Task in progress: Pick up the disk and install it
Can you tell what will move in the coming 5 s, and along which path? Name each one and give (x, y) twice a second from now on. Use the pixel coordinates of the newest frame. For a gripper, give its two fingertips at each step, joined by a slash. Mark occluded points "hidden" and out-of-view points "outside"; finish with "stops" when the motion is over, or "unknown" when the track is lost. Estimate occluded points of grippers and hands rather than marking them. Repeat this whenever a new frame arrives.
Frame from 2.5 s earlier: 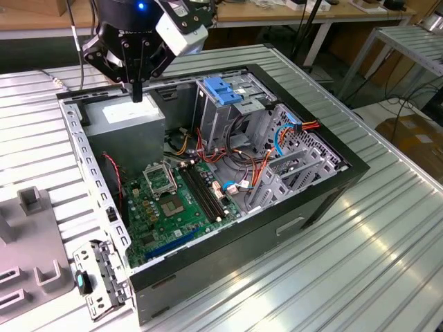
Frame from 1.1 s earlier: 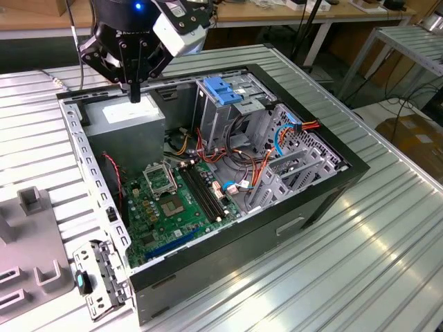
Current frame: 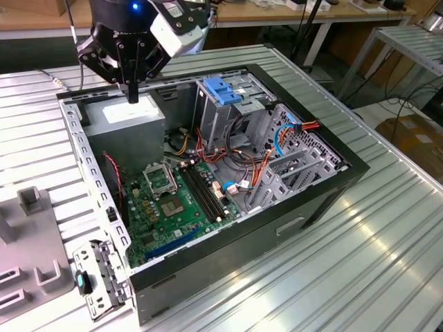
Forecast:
gripper: (136, 103)/(136, 103) (136, 103)/(135, 103) (134, 104)/(134, 104) (133, 104)/(132, 104) (132, 104)/(131, 104) (131, 105)/(131, 105) (130, 105)/(129, 105) (129, 105)/(128, 105) (128, 105)/(127, 105) stops

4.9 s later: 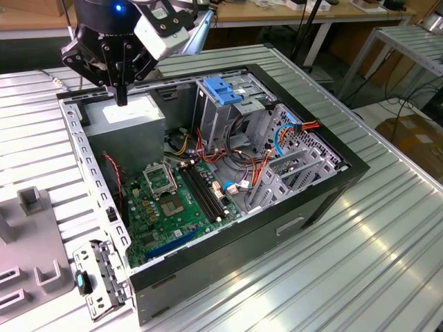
gripper: (125, 106)/(125, 106) (124, 106)/(124, 106) (123, 107)/(123, 107) (122, 107)/(122, 107) (120, 107)/(120, 107) (118, 108)/(117, 108) (115, 109)/(115, 109) (114, 109)/(113, 109) (113, 109)/(112, 109) stops

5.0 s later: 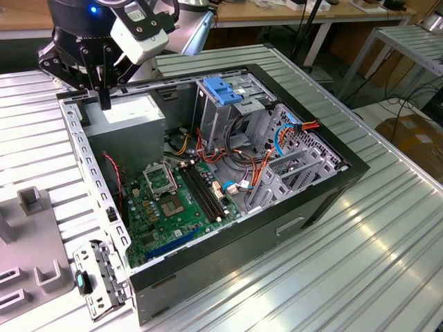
gripper: (109, 110)/(109, 110) (107, 111)/(107, 111) (105, 111)/(105, 112) (103, 112)/(103, 112) (101, 113)/(101, 113) (100, 113)/(99, 113) (98, 114)/(97, 114) (94, 115)/(94, 115) (93, 115)/(93, 116) (87, 115)/(87, 116) (74, 116)/(73, 116)

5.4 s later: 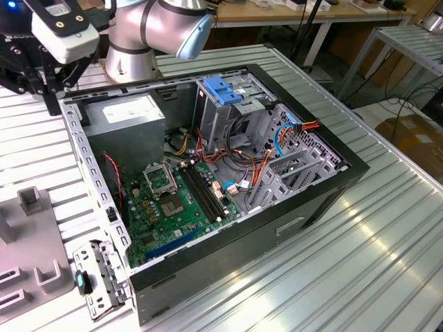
gripper: (60, 117)/(59, 117) (46, 119)/(46, 119) (36, 121)/(36, 121) (25, 124)/(24, 124) (15, 126)/(15, 126) (7, 128)/(7, 128) outside outside outside outside outside

